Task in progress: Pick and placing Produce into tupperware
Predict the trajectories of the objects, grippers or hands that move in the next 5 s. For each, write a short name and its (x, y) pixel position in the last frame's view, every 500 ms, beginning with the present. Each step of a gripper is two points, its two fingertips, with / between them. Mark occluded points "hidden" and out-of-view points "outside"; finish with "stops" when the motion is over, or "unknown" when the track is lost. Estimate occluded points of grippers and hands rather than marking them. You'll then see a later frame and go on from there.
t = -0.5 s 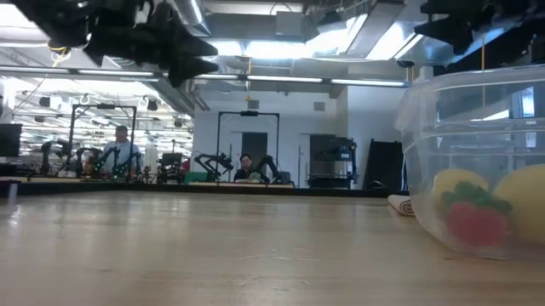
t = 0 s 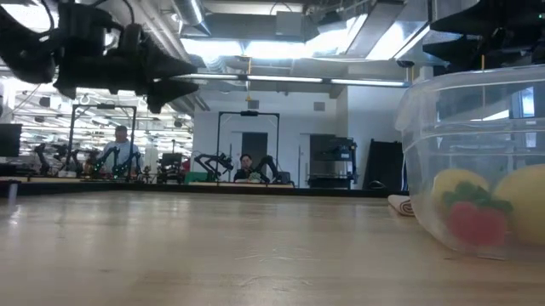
robot's left gripper: (200, 86)/(199, 70) (186, 108)/(184, 91) (182, 87)/(179, 71) (171, 96)/(171, 81) (161, 89)/(161, 75) (149, 89)/(151, 75) (148, 99)/(151, 87) stops
robot's right gripper: (428, 26)/(420, 47) (432, 33)/(424, 54) (431, 36)/(424, 56) (420, 51)/(416, 67) (416, 65)/(414, 81) (415, 70)/(414, 85) (414, 85)/(414, 98) stops

